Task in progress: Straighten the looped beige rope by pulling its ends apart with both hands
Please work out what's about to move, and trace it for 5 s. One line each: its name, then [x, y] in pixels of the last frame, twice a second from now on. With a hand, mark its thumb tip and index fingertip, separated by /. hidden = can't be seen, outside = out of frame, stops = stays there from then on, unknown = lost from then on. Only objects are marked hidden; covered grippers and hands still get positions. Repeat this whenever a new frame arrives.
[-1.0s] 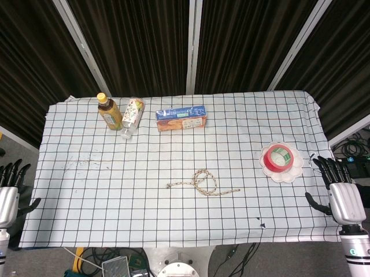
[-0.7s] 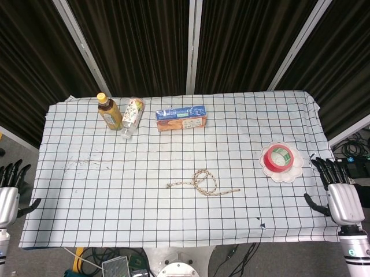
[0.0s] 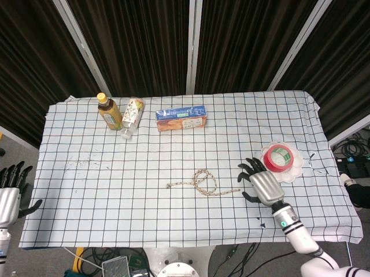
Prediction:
left robot hand: [41, 200]/[32, 167] [40, 202]/[31, 168] [40, 203]/[30, 170] [39, 203]/[30, 170] [42, 202]/[32, 168] [80, 186]/[84, 163] [137, 183]/[141, 170] [160, 191]/[164, 178] [170, 191]/[175, 177] [173, 189]/[175, 180] [175, 188]/[174, 182]
right robot hand: [243, 193]/[239, 181] [233, 193]/[229, 188] [234, 192]/[231, 189] [233, 192]/[231, 189] [233, 191]/[231, 188] [232, 185]/[231, 183] [230, 183]/[228, 181] [233, 181]/[231, 179] [236, 179]/[234, 177] stops

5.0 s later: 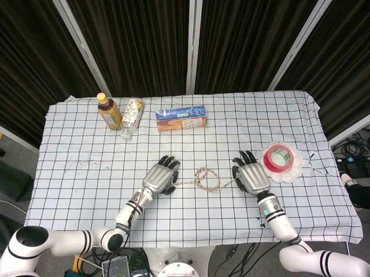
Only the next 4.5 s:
beige rope: [206, 181] [206, 181] [206, 181] [206, 180] [205, 175] [195, 175] [187, 177] [189, 179] [192, 182] [191, 183]
left robot hand: [175, 188]/[174, 182] [173, 186]/[172, 183] [173, 186]/[172, 183] [167, 182]/[166, 180] [151, 174]/[151, 171] [121, 172]/[121, 169] [101, 174]/[101, 171] stops
right robot hand: [237, 179]/[235, 177] [235, 179]/[234, 178] [235, 179]/[234, 178] [240, 179]/[238, 177] [250, 177]/[248, 175] [265, 181]/[264, 178] [271, 181]/[269, 179] [277, 183]/[275, 180] [282, 184]/[281, 182] [281, 185]/[280, 183]

